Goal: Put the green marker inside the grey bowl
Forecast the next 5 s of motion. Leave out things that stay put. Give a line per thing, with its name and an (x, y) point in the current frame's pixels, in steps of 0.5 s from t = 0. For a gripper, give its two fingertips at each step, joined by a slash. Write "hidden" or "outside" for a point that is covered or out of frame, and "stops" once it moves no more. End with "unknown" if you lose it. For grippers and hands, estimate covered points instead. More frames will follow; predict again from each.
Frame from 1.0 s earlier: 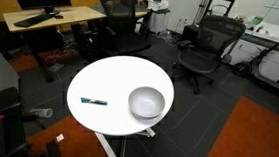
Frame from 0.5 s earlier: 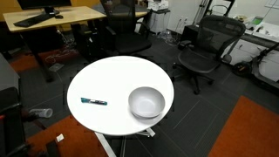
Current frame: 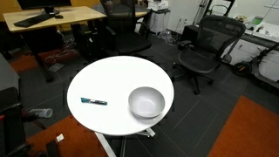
gripper: outside (17, 65)/(32, 52) (44, 80)/(56, 64) (60, 88)/(70, 73) (72, 95)/(81, 81) (82, 98)/(89, 84) (87, 101)/(94, 87) (90, 104)/(98, 90) (93, 107)/(100, 94) (95, 109)/(101, 98) (99, 103)/(101, 100)

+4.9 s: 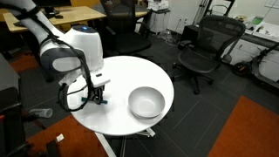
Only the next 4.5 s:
green marker: (95, 101) (96, 99) (101, 89) (115, 78) (127, 82) (138, 87) (149, 92) (146, 102) (145, 105) (145, 105)
gripper: (99, 104)/(101, 99) (101, 102)/(102, 99) (107, 92)/(108, 90) (122, 80)/(122, 78) (139, 80)/(139, 77) (149, 87)/(149, 85) (155, 95)/(155, 92) (157, 100)/(158, 91) (158, 91)/(158, 78) (141, 77)/(142, 64)

